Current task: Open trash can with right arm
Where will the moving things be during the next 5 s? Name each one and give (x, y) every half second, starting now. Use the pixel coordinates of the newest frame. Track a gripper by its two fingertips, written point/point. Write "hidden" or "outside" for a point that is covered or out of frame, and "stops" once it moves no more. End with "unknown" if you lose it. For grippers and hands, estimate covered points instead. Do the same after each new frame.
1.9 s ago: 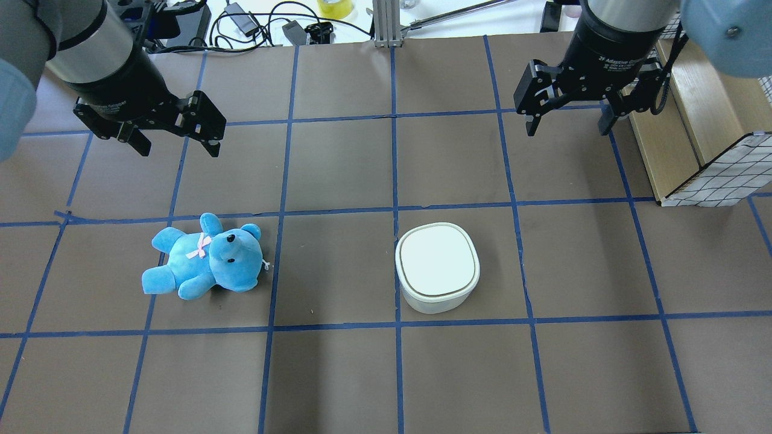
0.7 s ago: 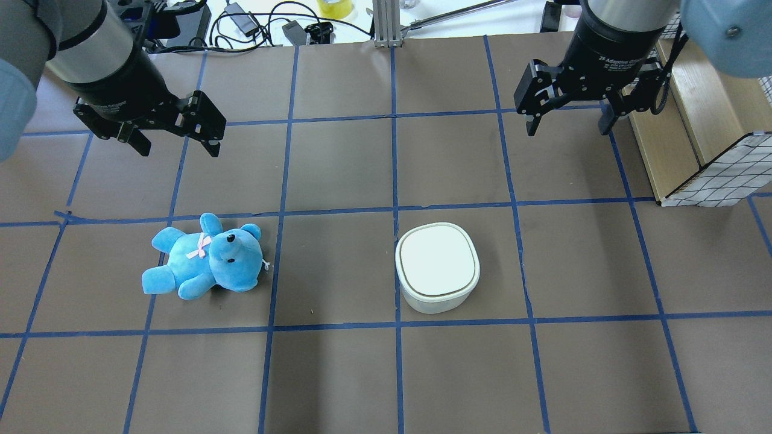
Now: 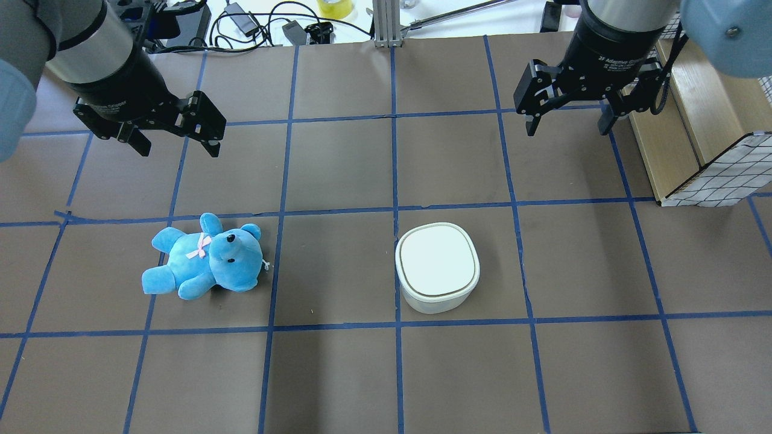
robot's right gripper: (532, 130)/(600, 130) (519, 134)/(587, 137) (469, 157)/(535, 160) (442, 196)/(473, 199) (434, 219)/(434, 219) (434, 232)/(434, 232) (439, 256)/(439, 256) (444, 261)/(444, 261) (448, 265)/(448, 265) stops

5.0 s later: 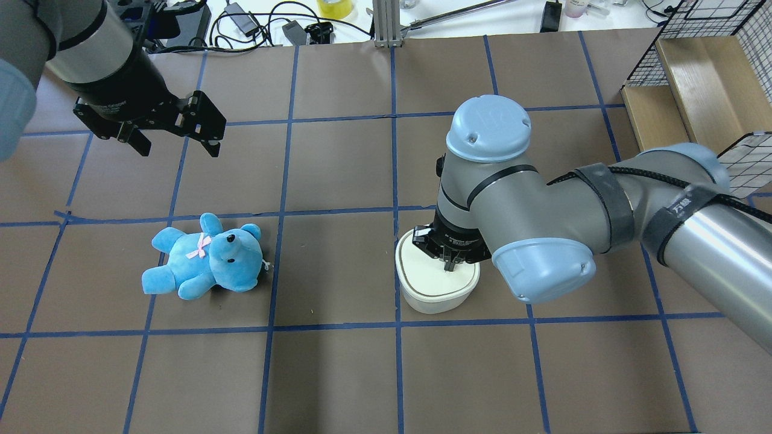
robot's right gripper: (450, 264)/(451, 264) (453, 258)/(453, 258) (455, 243)/(455, 243) (449, 216)/(461, 218) (427, 182)/(490, 191) (468, 164)/(531, 161) (503, 147)/(565, 140) (530, 138)/(590, 132) (534, 136)/(595, 131) (542, 122)/(608, 117) (540, 119)/(605, 115)

